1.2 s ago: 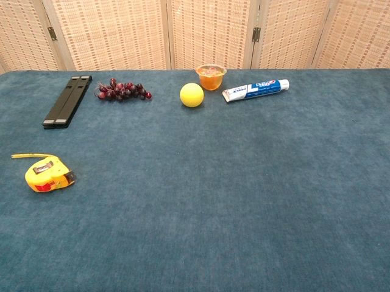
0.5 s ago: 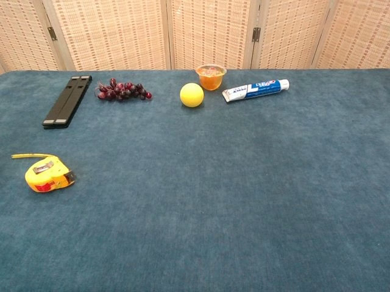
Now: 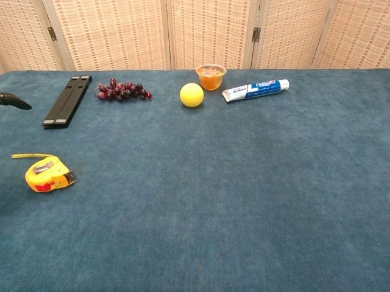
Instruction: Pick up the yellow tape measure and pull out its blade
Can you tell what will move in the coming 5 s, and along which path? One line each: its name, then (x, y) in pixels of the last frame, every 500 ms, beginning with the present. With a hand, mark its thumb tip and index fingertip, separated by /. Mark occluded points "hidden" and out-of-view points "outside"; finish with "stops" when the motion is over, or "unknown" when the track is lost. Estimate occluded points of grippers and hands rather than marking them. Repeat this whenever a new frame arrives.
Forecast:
yellow tape measure: (49, 174) (49, 174) (55, 172) (62, 169) (62, 169) (62, 169) (66, 158) (85, 116) (117, 69) (140, 53) (149, 53)
left robot hand: (0, 164)/(32, 108) (23, 181)/(59, 132) (37, 184)/(70, 138) (44, 183)/(76, 139) (42, 184)/(73, 145) (46, 183)/(74, 153) (53, 173)/(77, 144) (73, 131)/(93, 99) (103, 87)/(123, 48) (127, 73)/(147, 33) (137, 72)/(155, 33)
right robot hand: outside outside outside outside outside outside outside outside (314, 36)/(319, 6) (217, 40)/(208, 24) (183, 44)/(177, 31)

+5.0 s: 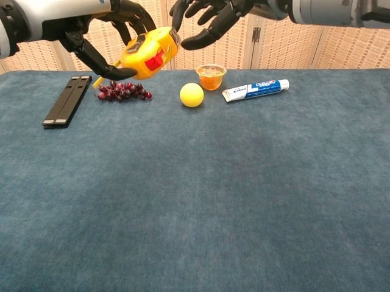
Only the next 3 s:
yellow tape measure: (150, 53) (150, 58) (143, 63) (140, 63) (128, 69) (114, 85) (111, 97)
left robot hand: (137, 72)/(155, 33) (138, 77)/(157, 38) (132, 81)/(149, 44) (129, 81)/(146, 44) (114, 88)/(130, 52) (90, 106)/(106, 72) (80, 120)/(97, 87)
right robot hand: (181, 44)/(175, 32) (174, 52)/(172, 36) (179, 54)/(177, 44) (179, 55)/(186, 46) (191, 45)/(200, 39) (245, 34)/(252, 27) (299, 22)/(305, 13)

